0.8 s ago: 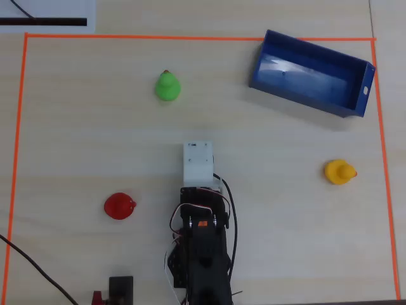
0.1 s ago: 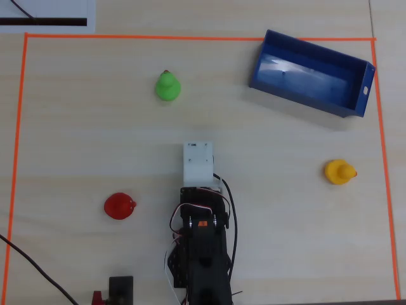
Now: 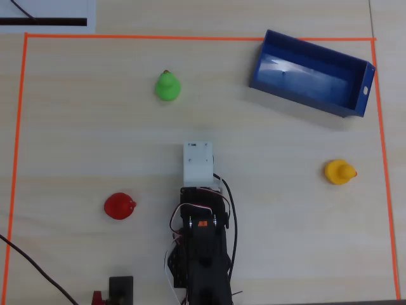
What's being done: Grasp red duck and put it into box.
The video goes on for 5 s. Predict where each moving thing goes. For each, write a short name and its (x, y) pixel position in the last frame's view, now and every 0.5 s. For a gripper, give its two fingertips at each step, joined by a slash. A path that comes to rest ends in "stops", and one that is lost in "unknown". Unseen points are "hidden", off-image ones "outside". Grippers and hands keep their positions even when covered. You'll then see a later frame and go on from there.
red duck: (119, 206) (119, 206) (119, 206) (119, 206) (119, 206) (119, 206) (119, 206) (119, 206) (122, 204) (129, 194) (171, 143)
gripper: (199, 189)/(199, 189) (199, 189)/(199, 189) (199, 189)/(199, 189) (199, 189)/(199, 189) (202, 190)/(202, 190) (162, 188)/(149, 190) (136, 202)/(115, 212) (137, 199)/(115, 207) (134, 198)/(113, 205) (135, 200)/(131, 201) (163, 139)/(158, 140)

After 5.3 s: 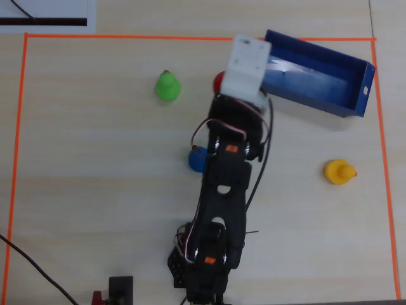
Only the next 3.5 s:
red duck: (227, 85) (269, 78) (310, 71) hidden hidden hidden (311, 81) (311, 81)
gripper: (240, 89)/(236, 88) (337, 69)/(334, 65) (329, 70)/(326, 67) (322, 82)/(318, 78) (339, 63)/(326, 47) (258, 94)/(258, 94) (201, 183)/(201, 183) (196, 188)/(196, 188)

